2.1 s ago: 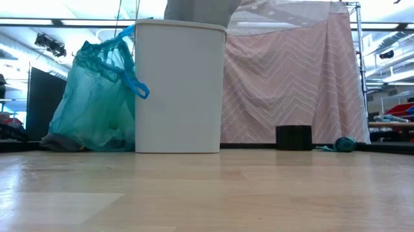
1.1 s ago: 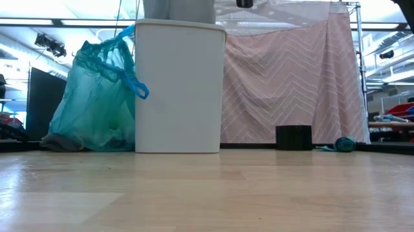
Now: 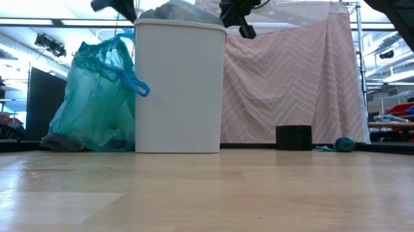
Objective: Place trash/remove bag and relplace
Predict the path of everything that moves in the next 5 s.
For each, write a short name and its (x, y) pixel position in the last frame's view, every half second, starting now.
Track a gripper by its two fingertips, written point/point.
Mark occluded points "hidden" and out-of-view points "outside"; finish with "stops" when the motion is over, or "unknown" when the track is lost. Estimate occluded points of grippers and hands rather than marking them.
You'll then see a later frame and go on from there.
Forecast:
gray plastic trash bag: (182, 26) (194, 24) (198, 22) (195, 15) (198, 13) (188, 14) (181, 16) (183, 18) (184, 19) stops
robot's left gripper: (136, 22)/(136, 22) (164, 51)/(165, 51) (173, 26)/(173, 26) outside outside (141, 3)/(141, 3) outside outside (126, 8)/(127, 7) (117, 7)/(117, 7) (110, 15)/(110, 15)
robot's right gripper: (215, 30)/(215, 30) (214, 21)/(214, 21) (213, 16)/(213, 16) (212, 7)/(212, 7) (237, 3)/(237, 3) outside (216, 31)/(216, 31) (231, 24)/(231, 24) (230, 27)/(230, 27) (241, 32)/(241, 32) (244, 45)/(244, 45)

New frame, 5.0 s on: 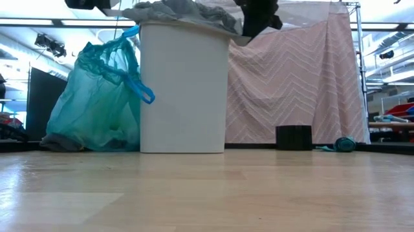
gray plastic trash bag: (184, 21) (183, 23) (184, 25) (188, 26) (188, 26) (188, 26) (188, 27) stops
robot's left gripper: (110, 15)/(110, 15) (111, 31)/(111, 30) (113, 31)/(113, 31) (121, 29)/(121, 28) stops
robot's right gripper: (244, 45)/(244, 45) (242, 47)/(243, 48) (248, 30)/(250, 32) outside outside/(210, 6) (208, 5)/(211, 13) (209, 21)/(210, 23) (222, 18)/(222, 18) (243, 22)/(243, 22) outside/(222, 8) (215, 12)/(220, 23)

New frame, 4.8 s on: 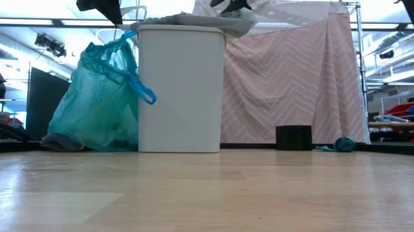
gray plastic trash bag: (191, 26) (191, 26) (193, 22) (195, 21) (196, 21) (197, 18) (197, 16) (195, 17) stops
robot's left gripper: (121, 28)/(122, 28) (121, 28)/(122, 28) (119, 29)/(119, 29) (119, 28)/(119, 28) (144, 4)/outside outside outside outside outside (162, 13)/(165, 5) (163, 16)/(164, 3)
robot's right gripper: (211, 6)/(217, 19) (218, 17)/(221, 22) (230, 19)/(230, 19) (234, 15)/(234, 15) (233, 16)/(233, 16) (231, 15)/(231, 15) (231, 14)/(231, 14) (230, 12)/(230, 12) (226, 9)/(226, 9) stops

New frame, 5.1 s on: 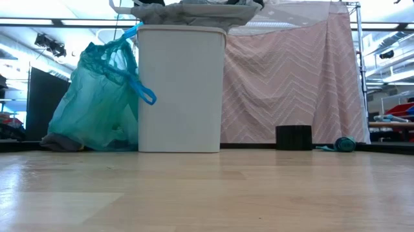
gray plastic trash bag: (193, 18) (192, 17) (190, 17) (182, 15) (172, 14) (174, 15) (180, 16) (185, 18) (185, 23) (186, 29) (186, 35)
robot's left gripper: (163, 19)/(163, 6) (161, 15)/(160, 1) (158, 12)/(158, 11) (136, 4)/(136, 3) (122, 6)/(122, 6) (136, 4)/(136, 3) outside (145, 1)/(145, 1) (149, 9)/(149, 9) (147, 21)/(147, 21) (146, 40)/(147, 40)
robot's right gripper: (226, 9)/(226, 9) (225, 7)/(225, 7) (224, 6)/(224, 6) (224, 7)/(224, 7) (232, 15)/(232, 15) outside (219, 4)/(223, 14) (218, 11)/(221, 17) (215, 31)/(215, 32) (216, 36)/(216, 36) (221, 41)/(221, 41)

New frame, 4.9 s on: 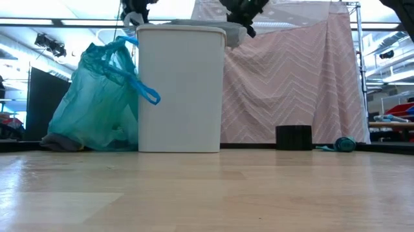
gray plastic trash bag: (186, 35) (185, 37) (182, 44) (184, 45) (185, 42) (187, 36) (188, 35) (190, 35) stops
robot's left gripper: (150, 36)/(150, 36) (146, 42)/(146, 42) (139, 61)/(139, 61) (149, 57)/(149, 57) (153, 52)/(153, 52) (157, 46)/(157, 46) stops
robot's right gripper: (220, 40)/(220, 40) (223, 48)/(223, 48) (223, 57)/(223, 57) (226, 63)/(226, 63) (222, 47)/(222, 47) (199, 30)/(199, 30) (180, 41)/(180, 41) (181, 53)/(181, 53) (185, 43)/(185, 43) (181, 30)/(181, 30) (173, 54)/(173, 54)

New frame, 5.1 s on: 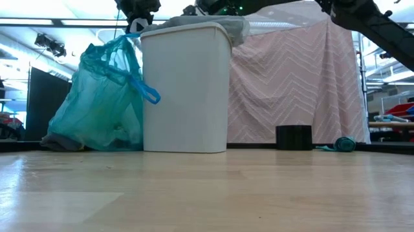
robot's left gripper: (157, 44)/(157, 44) (157, 44)/(157, 44) (157, 44)/(157, 44) (157, 44)/(158, 43) (157, 44)/(157, 43) (157, 44)/(157, 43) (159, 42)/(159, 42) (164, 38)/(164, 38) stops
robot's right gripper: (174, 56)/(174, 56) (179, 66)/(179, 66) (172, 37)/(172, 37) (173, 63)/(173, 63) (176, 65)/(176, 65) (180, 36)/(182, 39) (174, 21)/(176, 29) (172, 30)/(172, 37) (173, 35)/(173, 36) (190, 37)/(190, 37) (209, 38)/(211, 41)

